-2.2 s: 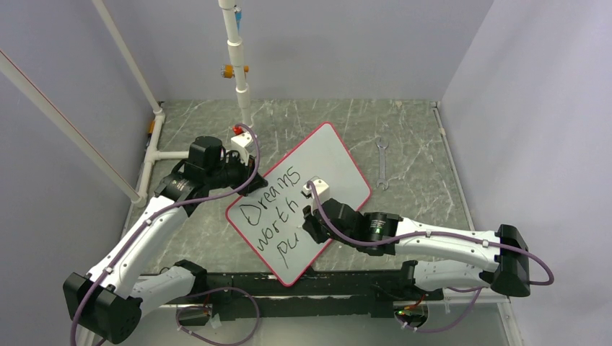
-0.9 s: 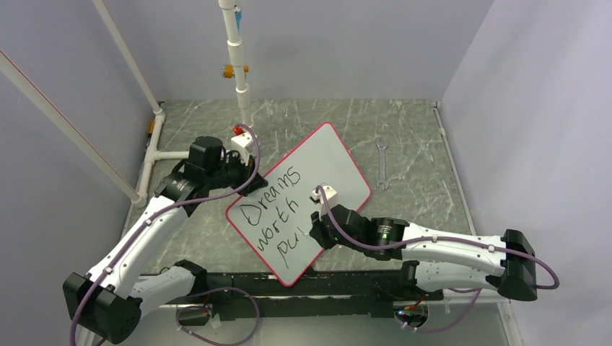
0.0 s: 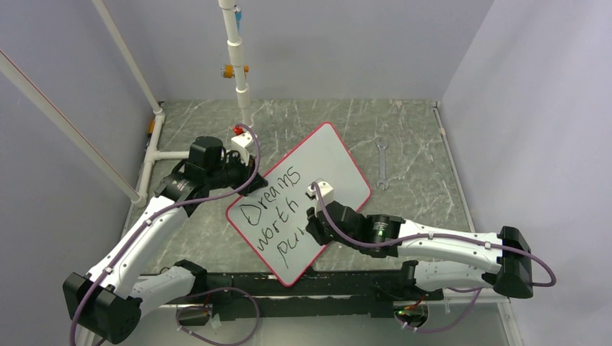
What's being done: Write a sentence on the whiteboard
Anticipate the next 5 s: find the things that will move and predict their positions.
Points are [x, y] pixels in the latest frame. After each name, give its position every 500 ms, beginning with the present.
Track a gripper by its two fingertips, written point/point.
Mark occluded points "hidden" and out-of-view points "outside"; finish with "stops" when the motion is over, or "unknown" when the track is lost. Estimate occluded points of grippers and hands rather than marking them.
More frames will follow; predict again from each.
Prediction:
white marker pen: [310, 228] [313, 219] [316, 213] [316, 215] [316, 217] [318, 216] [318, 215] [317, 216] [316, 218] [317, 222] [323, 222]
robot's right gripper: [308, 226]/[310, 225] [307, 219]/[310, 218] [315, 211]/[318, 209] [316, 214]/[319, 213] [313, 216]/[315, 214] [312, 218]/[314, 216] [316, 213]/[318, 212] [314, 215]/[316, 213] [311, 216]/[313, 215] [314, 221]/[316, 220] [320, 220]/[322, 219]

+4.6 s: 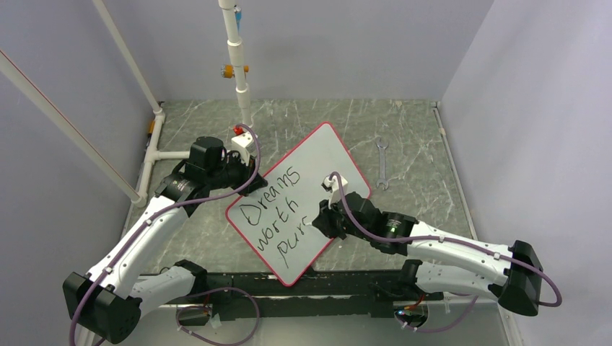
white marker pen: [318, 223] [324, 222] [326, 225] [323, 227] [319, 220] [327, 212] [333, 208] [333, 204] [330, 203] stops
robot's right gripper: [314, 221]/[316, 220] [321, 220]/[323, 219] [322, 225]/[324, 224] [319, 227]/[321, 225] [314, 220]/[316, 218] [325, 212]/[327, 211] [330, 203]/[332, 202] [330, 205]/[332, 204] stops

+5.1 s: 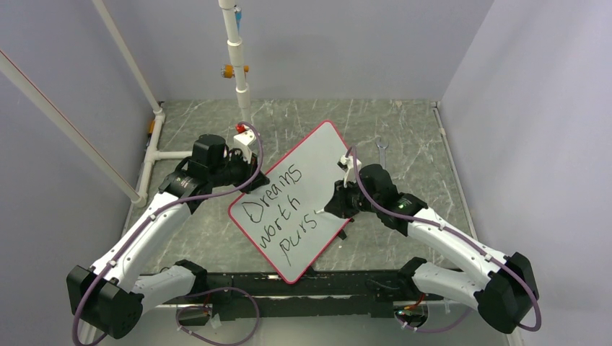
white marker pen: [328, 208] [330, 209] [330, 206] [329, 200] [328, 194] [330, 198] [333, 201] [332, 195] [332, 191] [335, 195] [337, 199]
robot's right gripper: [326, 208]/[328, 207] [329, 210]/[331, 209] [328, 201]/[330, 200] [325, 193]/[327, 192] [325, 193]/[327, 192] [327, 198]/[329, 197] [330, 200]/[332, 199] [331, 194]/[333, 193] [329, 187]/[331, 187] [333, 195]/[335, 194] [336, 198]/[338, 197]

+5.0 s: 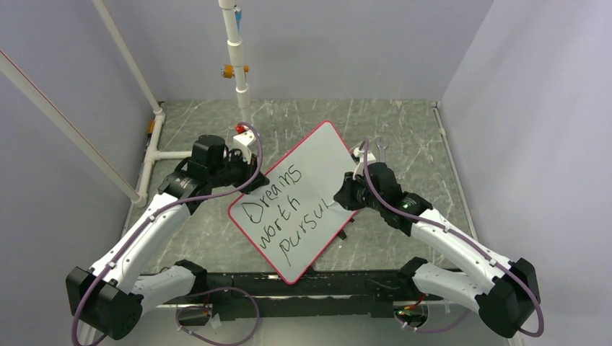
white marker pen: [338, 199] [330, 187] [327, 185] [328, 185] [335, 189] [343, 192] [343, 190] stops
robot's right gripper: [336, 197]/[338, 196] [328, 185]/[330, 184] [325, 183]/[327, 183] [326, 182]/[328, 182] [331, 183]/[334, 183] [340, 191]/[343, 191] stops

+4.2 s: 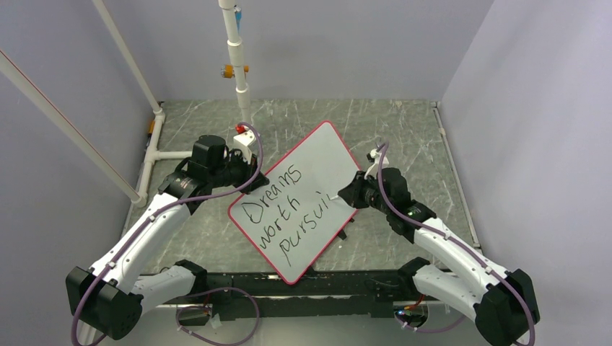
white marker pen: [341, 195] [341, 191] [340, 186] [340, 182] [343, 182] [347, 193] [350, 182] [351, 178] stops
robot's right gripper: [340, 192]/[342, 192] [340, 194]/[342, 194] [338, 187]/[340, 187] [337, 179]/[339, 179] [340, 180]/[343, 180] [346, 191]/[348, 190] [348, 180]/[350, 180] [352, 176]/[354, 176] [349, 173]/[352, 174] [345, 171]/[348, 171] [343, 174]/[345, 175]

